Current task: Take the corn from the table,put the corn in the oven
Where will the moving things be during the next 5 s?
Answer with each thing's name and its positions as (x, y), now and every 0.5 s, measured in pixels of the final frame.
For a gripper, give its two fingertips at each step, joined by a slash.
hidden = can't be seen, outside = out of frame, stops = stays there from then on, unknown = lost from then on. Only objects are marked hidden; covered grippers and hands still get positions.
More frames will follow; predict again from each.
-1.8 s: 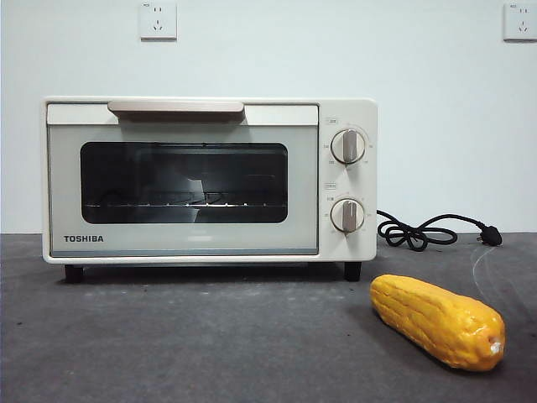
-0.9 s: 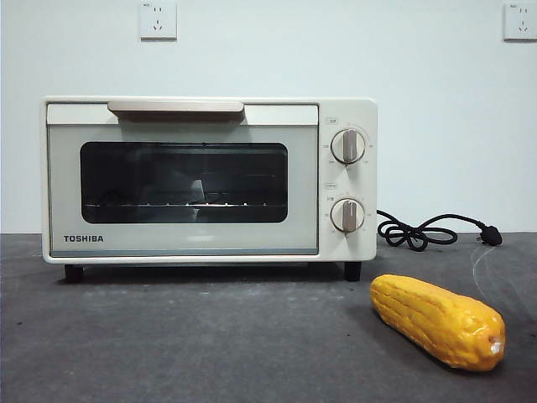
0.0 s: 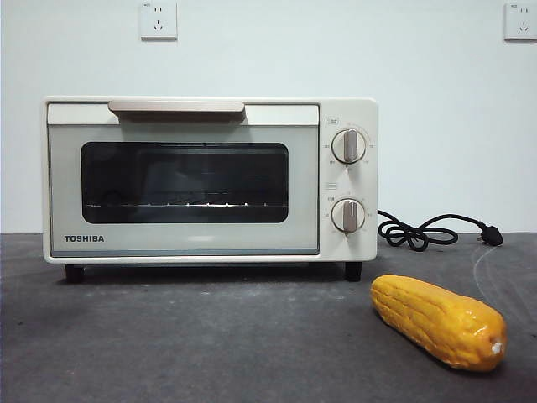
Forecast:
yellow corn cob: (437, 322) (437, 322) (437, 322) (437, 322) (437, 322) (433, 321) (390, 258) hidden hidden hidden hidden
oven door with glass window: (183, 179) (183, 179) (183, 179) (183, 179) (183, 179) (183, 179) (183, 179) (183, 179) (183, 179) (179, 178) (175, 225)
left gripper: outside outside (18, 37)/(23, 32) outside outside outside (133, 7)/(138, 3) (153, 65)/(156, 61) (152, 90)/(156, 86) (160, 102)/(165, 99) (166, 84)/(172, 80)
right gripper: outside outside outside (443, 62)/(491, 108) (383, 220)/(464, 234) (376, 317)/(456, 303) (354, 251)/(411, 235) outside outside outside outside

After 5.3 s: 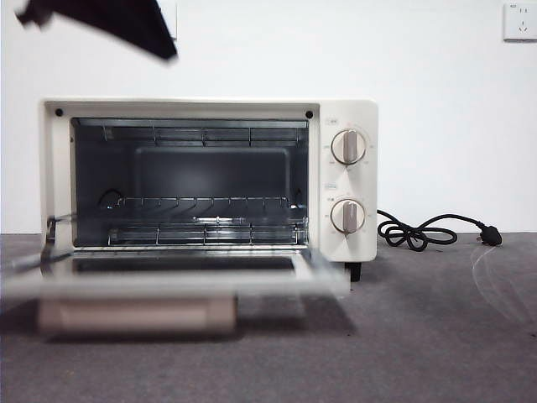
yellow corn cob: hidden hidden hidden (142, 67) (161, 145) (190, 177) (206, 191) stops
right gripper: outside outside outside (131, 78)/(156, 59) (164, 165)/(172, 132) (198, 199)/(203, 163) (190, 203)/(195, 169) (89, 144)/(110, 110) (8, 91)/(45, 55) outside outside

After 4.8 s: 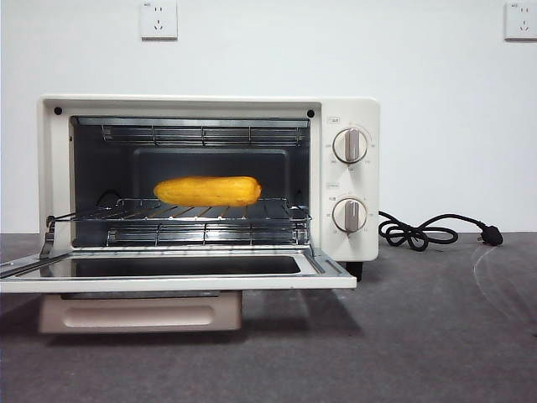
yellow corn cob: (207, 191) (207, 191) (207, 191) (207, 191) (207, 191) (209, 190) (210, 183) (213, 181) (215, 186) stops
oven door with glass window: (173, 276) (173, 276) (173, 276) (173, 276) (173, 276) (174, 270) (175, 231) (176, 185) (182, 179) stops
left gripper: outside outside outside outside outside outside outside (21, 190)/(25, 185) (44, 148)/(47, 143) (50, 149)/(53, 144) (25, 168)/(30, 163)

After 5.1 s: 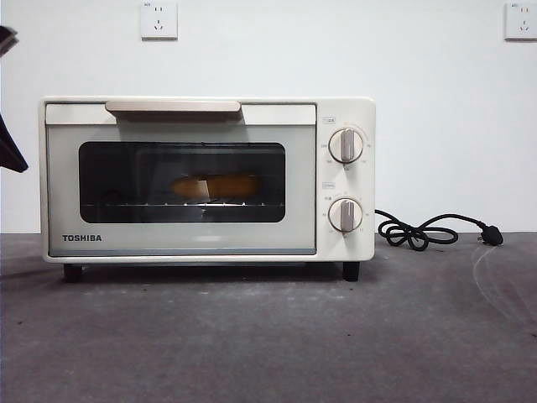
left gripper: (22, 171)/(27, 166) (25, 15)/(29, 10) outside outside outside outside outside outside outside outside outside

